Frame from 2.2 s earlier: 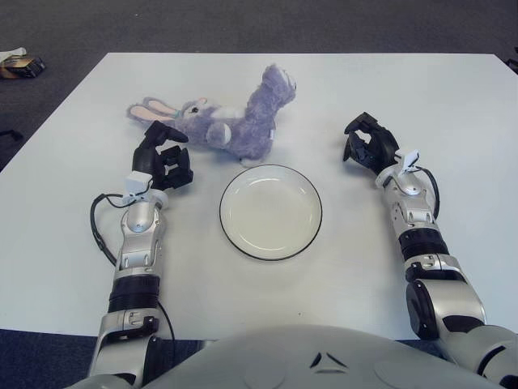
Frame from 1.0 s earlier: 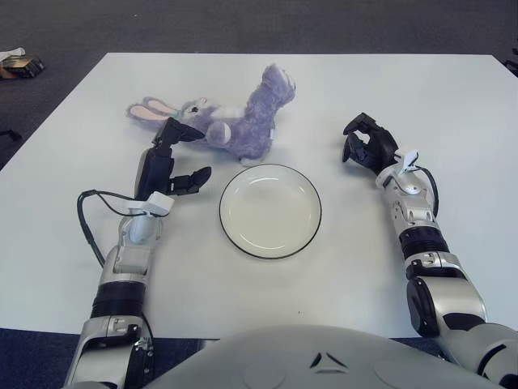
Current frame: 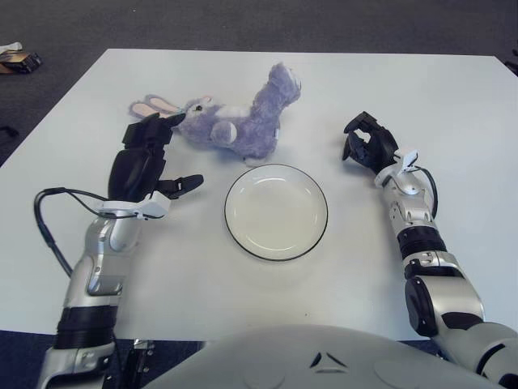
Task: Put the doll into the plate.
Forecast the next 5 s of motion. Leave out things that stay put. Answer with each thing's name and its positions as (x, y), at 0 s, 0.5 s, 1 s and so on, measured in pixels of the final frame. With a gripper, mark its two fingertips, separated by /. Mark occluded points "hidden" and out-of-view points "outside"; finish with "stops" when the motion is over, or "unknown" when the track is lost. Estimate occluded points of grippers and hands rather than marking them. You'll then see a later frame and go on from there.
left gripper: (203, 177)/(185, 115) (197, 184)/(177, 110) (202, 180)/(185, 101) (209, 173)/(199, 93) (215, 169)/(213, 94) (219, 166)/(224, 94) (222, 163)/(234, 95) (225, 159)/(240, 93) (225, 156)/(240, 92) (221, 156)/(239, 92) (216, 157)/(239, 95)

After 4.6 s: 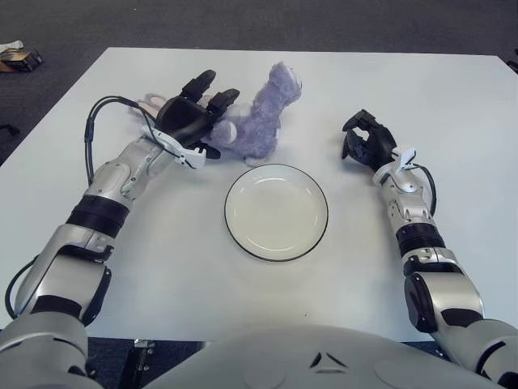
purple plush rabbit: (233, 122) (233, 122) (231, 118) (229, 113) (231, 112) (233, 112) (238, 113) (241, 113) (241, 111) (237, 109) (234, 107)
left gripper: (220, 156)/(239, 92) (215, 157)/(240, 96) (206, 152)/(233, 90) (203, 148)/(231, 88) (208, 146)/(235, 88) (216, 145)/(239, 89) (228, 146)/(245, 94) (237, 145)/(246, 99) (235, 140)/(242, 98) (230, 137)/(233, 99) (227, 136)/(229, 100)

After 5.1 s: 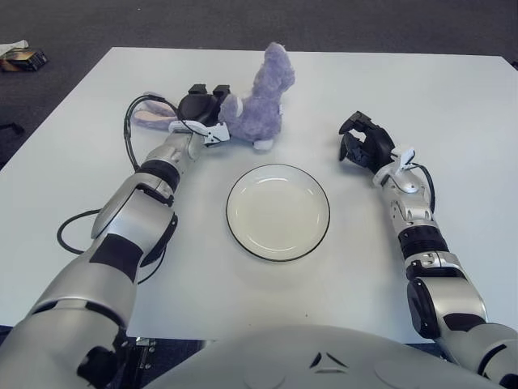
purple plush rabbit: (233, 107) (231, 107) (245, 107) (260, 107) (279, 112) (294, 134) (305, 160) (316, 186) (322, 192) (325, 187) (328, 182)
left gripper: (227, 136)/(228, 100) (227, 137)/(225, 100) (233, 140)/(234, 100) (239, 143)/(244, 99) (244, 147)/(259, 101) (251, 160)/(274, 116) (258, 175)/(287, 135) (264, 190)/(296, 154) (267, 197)/(300, 160) (269, 199)/(303, 158) (269, 202)/(307, 156)

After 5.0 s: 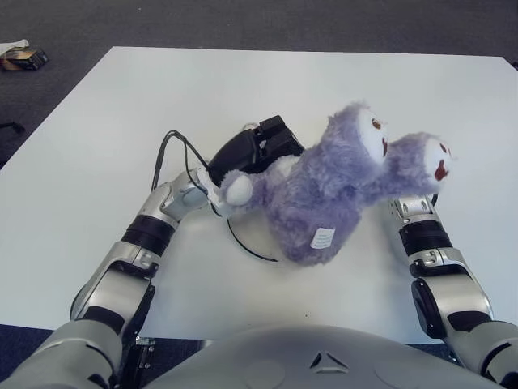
purple plush rabbit: (328, 182) (329, 207) (320, 219) (317, 220) (310, 219) stops
left gripper: (269, 202)/(307, 156) (269, 212)/(313, 163) (254, 207)/(308, 168) (244, 203)/(299, 168) (231, 180)/(284, 154) (232, 135)/(248, 100) (232, 90)/(213, 47) (216, 72)/(189, 29) (213, 89)/(185, 60) (212, 109)/(190, 82) (212, 128)/(196, 103)

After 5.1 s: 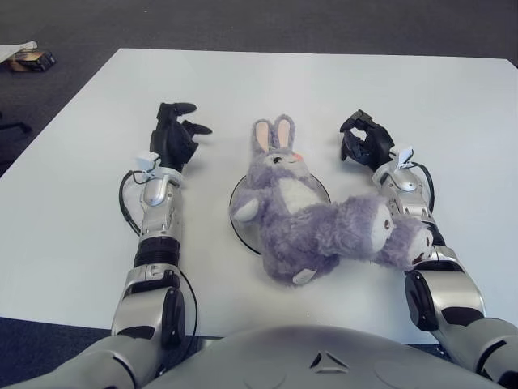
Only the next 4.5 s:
left gripper: (212, 132)/(197, 108) (208, 133)/(202, 117) (205, 134)/(207, 126) (204, 135)/(211, 130) (207, 135)/(212, 130) (209, 136)/(214, 130) (210, 139)/(214, 132) (210, 141)/(215, 135) stops
right gripper: (346, 131)/(340, 130) (349, 131)/(343, 130) (352, 131)/(345, 130) (355, 131)/(348, 130) (358, 131)/(351, 130) (361, 131)/(354, 129) (364, 129)/(358, 128) (366, 129)/(360, 127) stops

